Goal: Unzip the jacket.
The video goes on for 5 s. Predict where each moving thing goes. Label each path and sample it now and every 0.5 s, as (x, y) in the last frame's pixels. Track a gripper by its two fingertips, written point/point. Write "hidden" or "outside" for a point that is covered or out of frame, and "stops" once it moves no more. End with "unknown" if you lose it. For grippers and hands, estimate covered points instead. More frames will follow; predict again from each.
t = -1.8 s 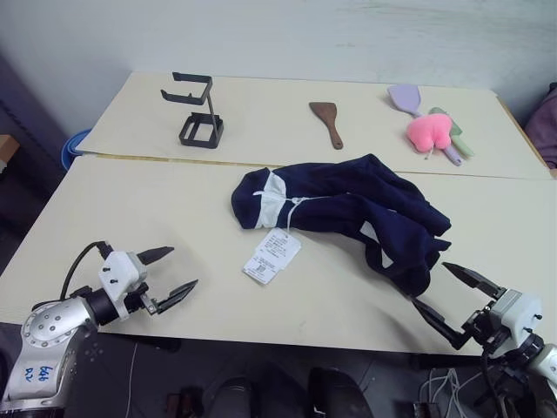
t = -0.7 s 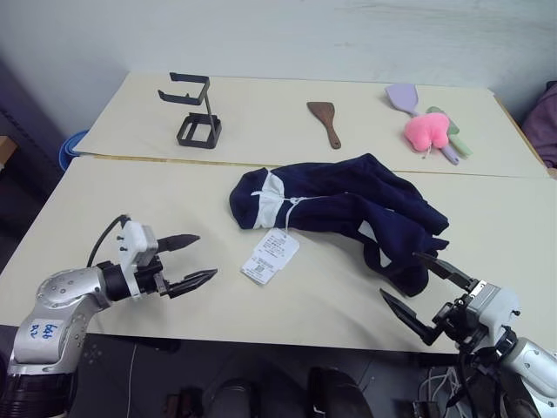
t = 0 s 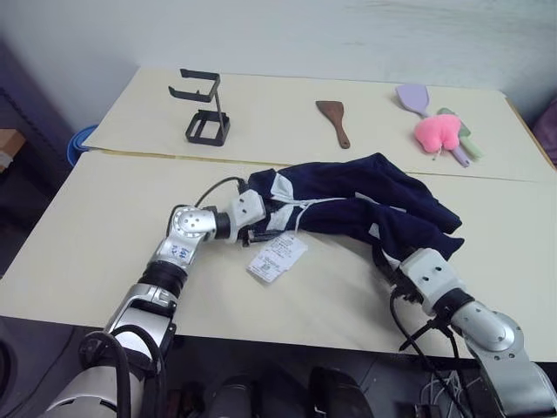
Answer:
navy zip jacket: (355, 212) (351, 230) (332, 263) (318, 281) (318, 282) (318, 282) (323, 281) stops
paper hang tags: (277, 257) (262, 257) (238, 326) (227, 366) (240, 353) (250, 346) (258, 342) stops
left gripper: (280, 206)/(284, 233) (250, 210)/(251, 221) (227, 275)/(226, 287) (218, 283)/(215, 316) (230, 270)/(222, 320) (251, 308)/(231, 353) (277, 287)/(263, 333) (276, 290)/(265, 333) (259, 282)/(253, 331) (267, 283)/(257, 331) (281, 285)/(270, 317)
right gripper: (396, 244)/(374, 261) (410, 245)/(403, 253) (403, 312)/(401, 316) (410, 314)/(405, 342) (408, 287)/(398, 336) (418, 288)/(397, 340) (405, 284)/(389, 339) (402, 286)/(383, 336) (403, 294)/(385, 344) (402, 298)/(382, 348) (399, 298)/(378, 347)

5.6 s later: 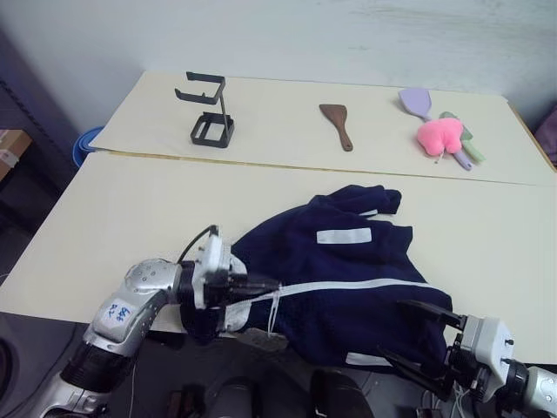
paper hang tags: (261, 340) (261, 327) (265, 315) (268, 304) (266, 313) (261, 319) (269, 320) (280, 319) (289, 321) (285, 326) (281, 335)
left gripper: (281, 283)/(280, 286) (273, 257)/(270, 271) (258, 252)/(254, 280) (243, 247)/(237, 289) (236, 248)/(234, 286) (226, 244)/(224, 282) (234, 252)/(232, 293) (247, 264)/(244, 307) (253, 268)/(250, 313) (254, 272)/(252, 317) (254, 274)/(250, 322)
right gripper: (397, 301)/(377, 349) (376, 288)/(357, 329) (350, 271)/(333, 303) (325, 253)/(308, 277) (280, 287)/(276, 293) (261, 295)/(260, 297) (291, 279)/(292, 283) (333, 260)/(334, 266) (340, 267)/(334, 279) (294, 304)/(293, 307) (286, 304)/(286, 307)

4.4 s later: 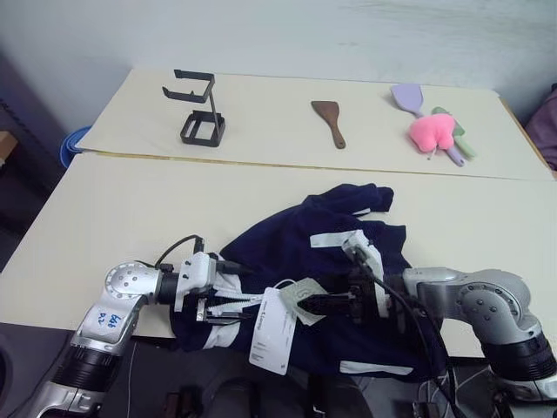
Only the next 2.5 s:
navy zip jacket: (315, 285) (314, 286) (319, 286) (324, 287) (329, 286) (331, 284)
paper hang tags: (287, 322) (278, 341) (294, 310) (333, 285) (431, 268) (527, 251)
left gripper: (254, 272)/(253, 316) (254, 275)/(249, 323) (254, 271)/(255, 320) (257, 266)/(265, 314) (264, 261)/(272, 307) (266, 258)/(271, 304)
right gripper: (298, 301)/(298, 305) (276, 313)/(276, 315) (328, 268)/(328, 272) (400, 243)/(400, 248) (462, 246)/(463, 251) outside

